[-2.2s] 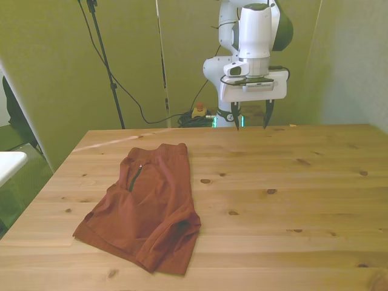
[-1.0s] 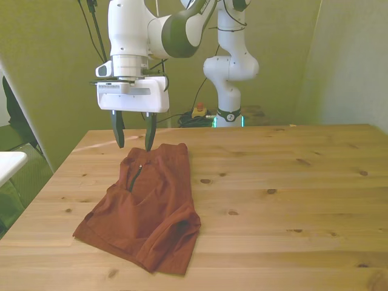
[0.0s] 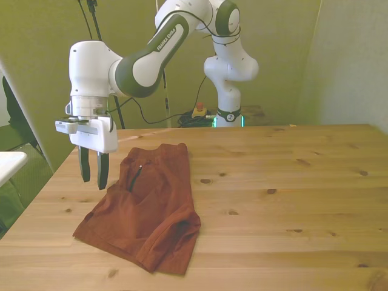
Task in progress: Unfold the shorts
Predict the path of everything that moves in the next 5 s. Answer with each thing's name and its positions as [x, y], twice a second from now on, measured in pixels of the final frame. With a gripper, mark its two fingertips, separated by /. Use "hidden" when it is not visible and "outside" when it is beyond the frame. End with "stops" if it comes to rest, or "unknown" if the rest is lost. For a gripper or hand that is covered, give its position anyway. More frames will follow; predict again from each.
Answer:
rust-red shorts: [149, 211] [149, 211] [149, 211] [149, 211] [149, 211] [149, 210] [151, 212] [159, 214] [173, 214] [177, 216] [177, 216]
gripper: [88, 179]/[102, 187] [99, 192]/[113, 200] [103, 198]/[118, 207] [105, 203]/[112, 208] [105, 205]/[106, 206] [104, 195]/[104, 195] [165, 184]/[165, 184] [225, 182]/[225, 182] [270, 211]/[270, 211] [274, 201]/[287, 201] [182, 160]/[210, 164]

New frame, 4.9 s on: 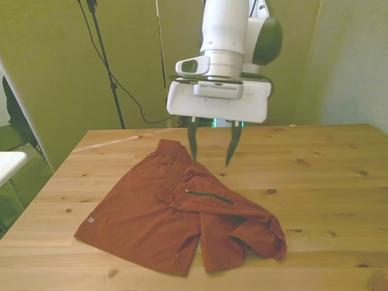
rust-red shorts: [177, 216] [177, 216] [177, 216] [177, 216] [177, 216] [177, 216] [177, 216] [178, 215] [186, 209] [215, 202] [215, 203]
gripper: [196, 159]/[221, 162] [154, 166]/[185, 170] [144, 180]/[175, 179] [145, 190]/[175, 187] [153, 196]/[182, 192] [155, 196]/[179, 192] [161, 195]/[174, 193] [178, 185]/[179, 185] [239, 156]/[240, 155] [259, 141]/[259, 141] [257, 140]/[258, 139]

